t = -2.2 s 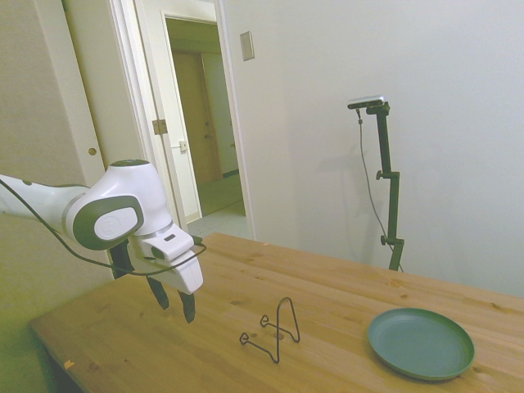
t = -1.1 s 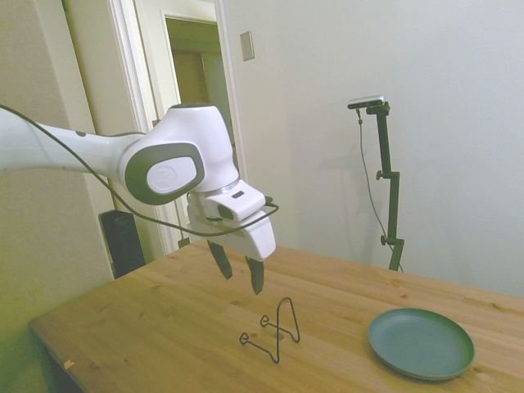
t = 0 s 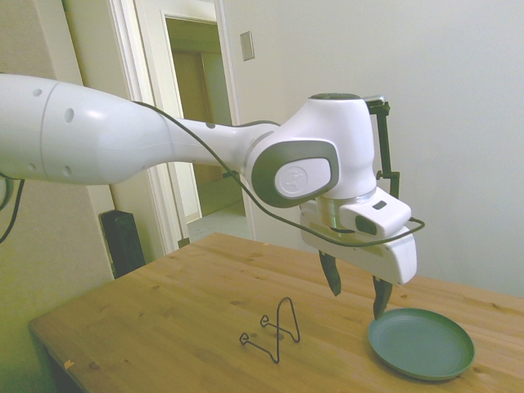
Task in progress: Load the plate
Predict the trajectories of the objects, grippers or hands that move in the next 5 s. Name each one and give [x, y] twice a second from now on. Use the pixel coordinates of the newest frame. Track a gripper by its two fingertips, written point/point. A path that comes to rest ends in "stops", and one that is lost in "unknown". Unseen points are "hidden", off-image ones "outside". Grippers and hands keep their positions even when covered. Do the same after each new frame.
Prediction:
gripper: [377, 315]/[339, 293] [399, 321]/[362, 301] [403, 335]/[367, 314] [415, 342]/[378, 322] [415, 342]/[379, 322] [466, 364]/[423, 341] [496, 380]/[450, 354] [485, 382]/[439, 353] [465, 362]/[428, 341] [467, 380]/[446, 367] [458, 362]/[452, 359]

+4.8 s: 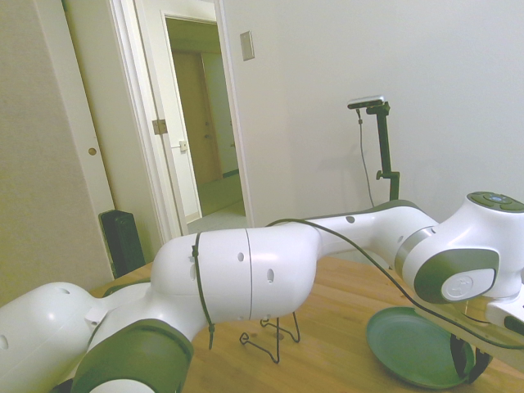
green plate: [420, 347] [399, 329] [374, 296] [337, 273] [310, 270] [283, 268] [255, 266] [249, 266] [246, 267] [253, 274] [260, 280]
gripper: [472, 379]/[457, 369] [443, 338]/[443, 338] [411, 286]/[411, 286] [372, 257]/[372, 257] [314, 255]/[314, 255] [279, 255]/[279, 255] [275, 251]/[275, 251] [262, 244]/[262, 244] [258, 248]/[258, 248] [258, 256]/[258, 256] [263, 259]/[263, 259]

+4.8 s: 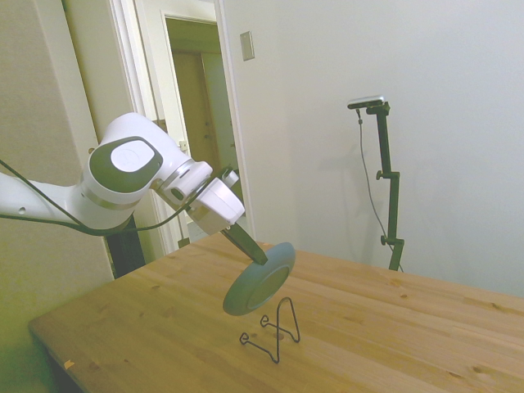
green plate: [259, 279] [261, 280] [263, 282] [260, 282] [258, 282] [256, 282] [260, 289] [265, 293] stops
gripper: [262, 260]/[262, 260] [263, 260]/[263, 260] [261, 259]/[261, 259] [255, 262]/[255, 262] [253, 265]/[253, 265] [248, 256]/[248, 256] [252, 261]/[252, 261] [257, 265]/[257, 265] [262, 266]/[262, 266] [266, 265]/[266, 265] [263, 268]/[263, 268]

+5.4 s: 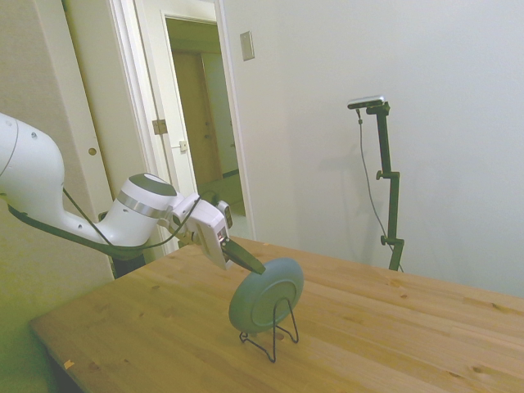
green plate: [266, 295] [267, 291] [266, 289] [263, 290] [261, 289] [255, 286] [252, 288] [249, 287] [245, 286] [243, 288] [251, 293]
gripper: [260, 269]/[260, 269] [262, 262]/[262, 262] [260, 258]/[260, 258] [256, 259]/[256, 259] [255, 253]/[255, 253] [251, 247]/[251, 247] [251, 250]/[251, 250] [245, 251]/[245, 251] [243, 246]/[243, 246] [241, 248]/[241, 248] [249, 252]/[249, 252]

